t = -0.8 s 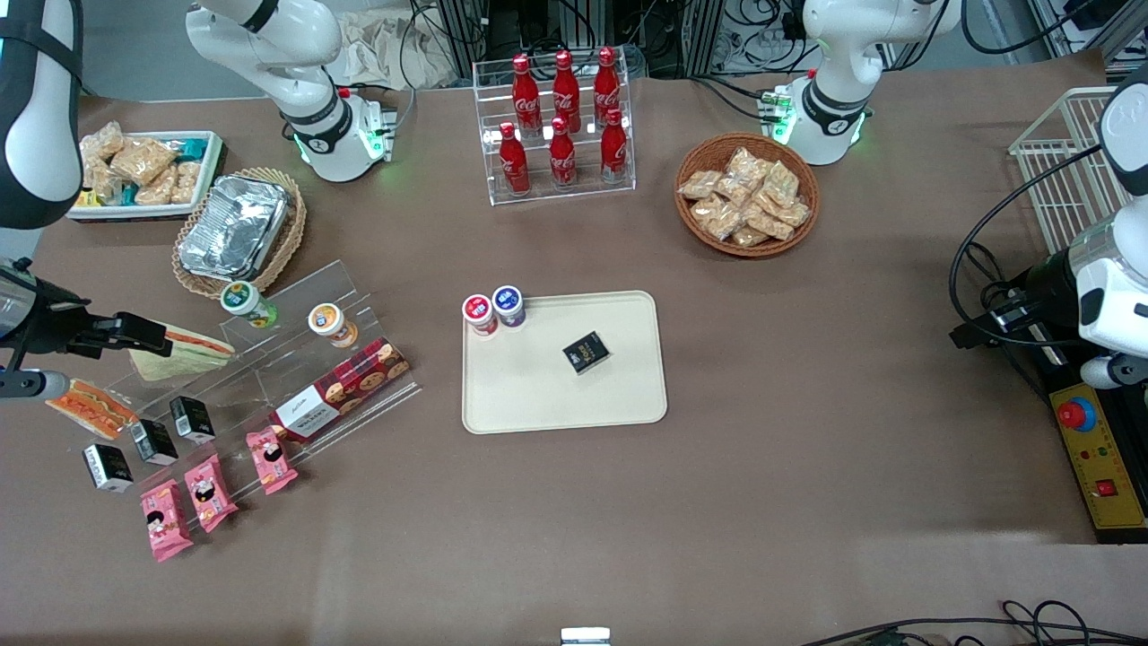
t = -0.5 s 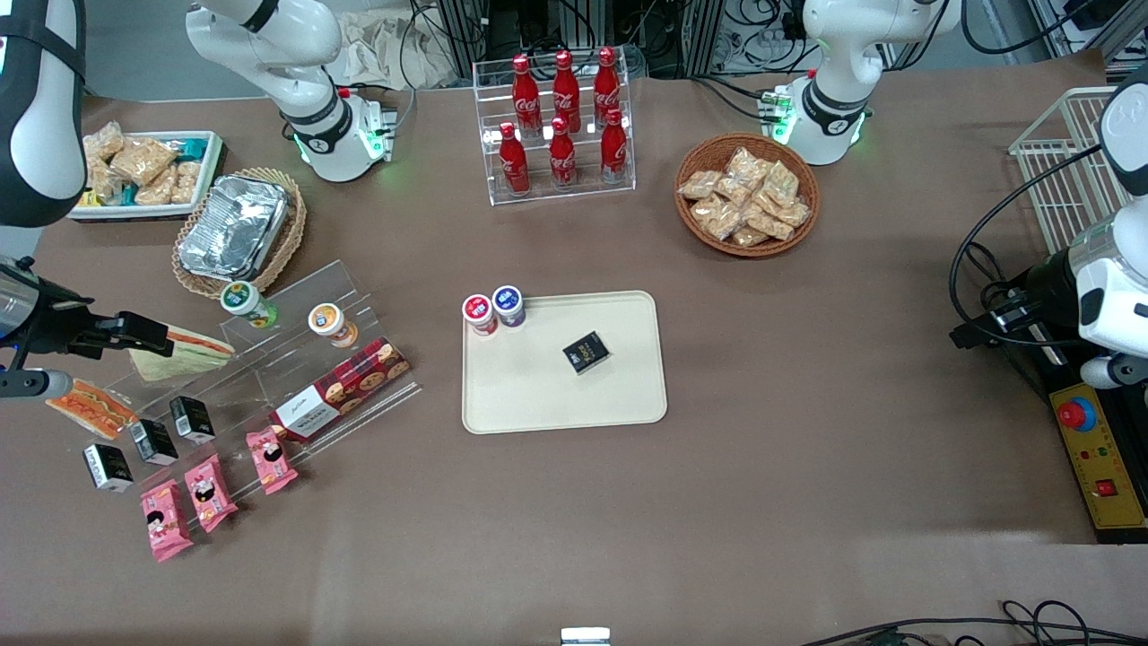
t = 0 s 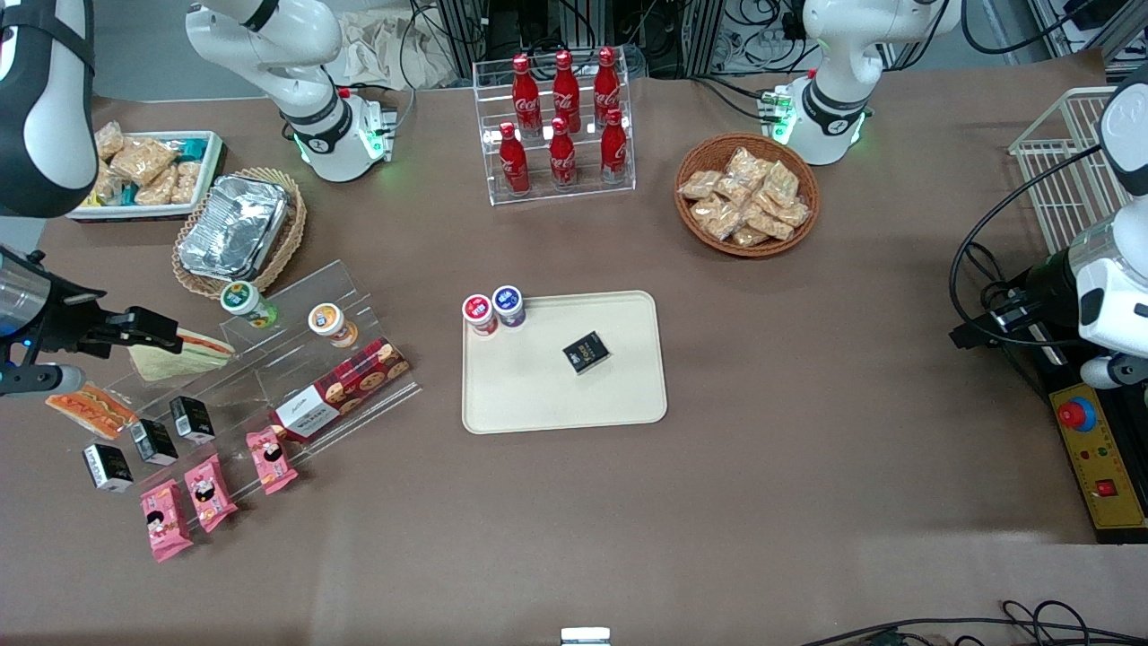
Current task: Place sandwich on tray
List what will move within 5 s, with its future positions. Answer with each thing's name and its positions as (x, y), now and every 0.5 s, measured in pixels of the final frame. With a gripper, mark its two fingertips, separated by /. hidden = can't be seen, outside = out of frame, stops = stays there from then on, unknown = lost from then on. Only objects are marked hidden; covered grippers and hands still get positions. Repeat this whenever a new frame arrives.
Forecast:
gripper: (113, 351)/(178, 347) (103, 344)/(169, 343) (77, 341)/(144, 344) (56, 340)/(122, 346) (51, 344)/(116, 355) (30, 341)/(64, 381) (41, 335)/(25, 395) (68, 362)/(25, 416) (69, 372)/(20, 421) (88, 374)/(42, 420) (100, 375)/(57, 418)

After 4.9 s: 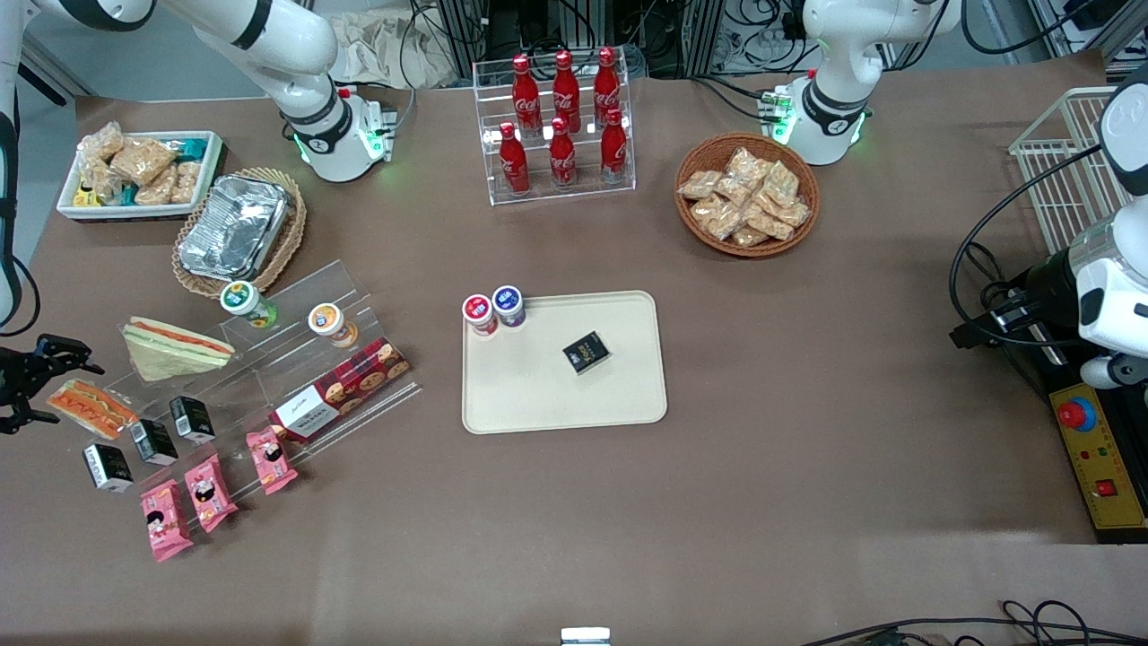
wrapped triangular sandwich: (93, 407) (71, 418) (49, 429) (70, 417) (126, 387) (184, 368) (241, 360) (269, 359) (386, 366) (493, 376) (537, 389)
gripper: (99, 374)/(56, 418) (93, 389)/(69, 414) (62, 410)/(52, 420) (24, 404)/(16, 416) (105, 355)/(110, 363) (173, 342)/(182, 348) (229, 335)/(238, 339) (244, 337)/(255, 335) (353, 347)/(362, 340) (466, 362)/(472, 354) (504, 382)/(510, 368)

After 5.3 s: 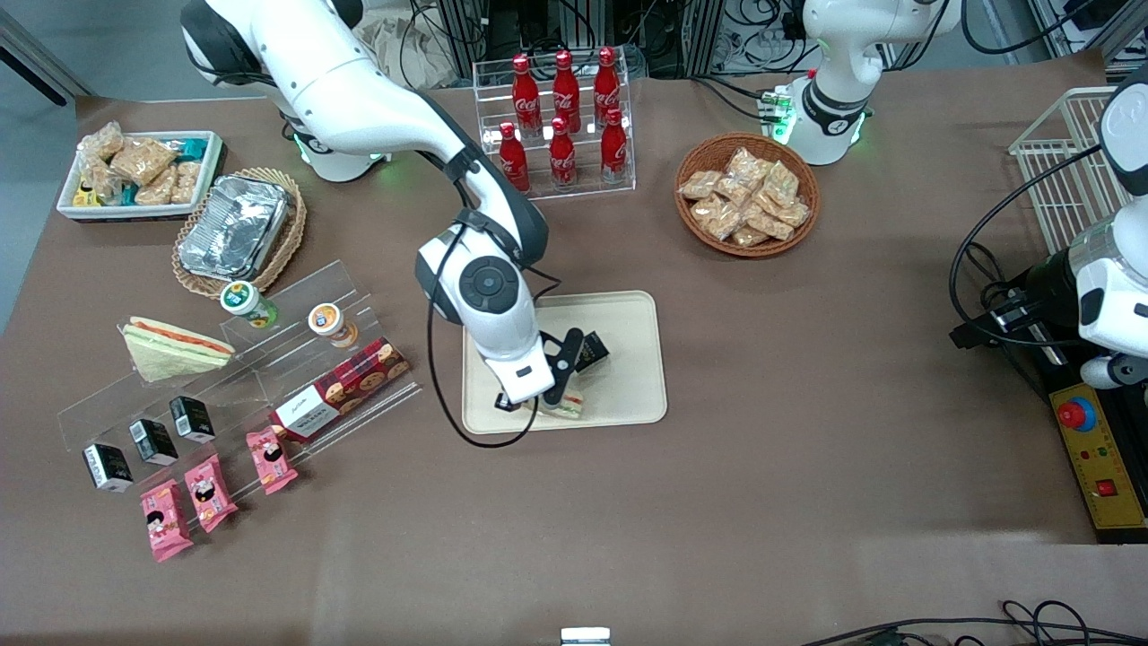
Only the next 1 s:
gripper: (523, 398)/(529, 382) (523, 409)/(539, 371) (439, 427)/(481, 383)

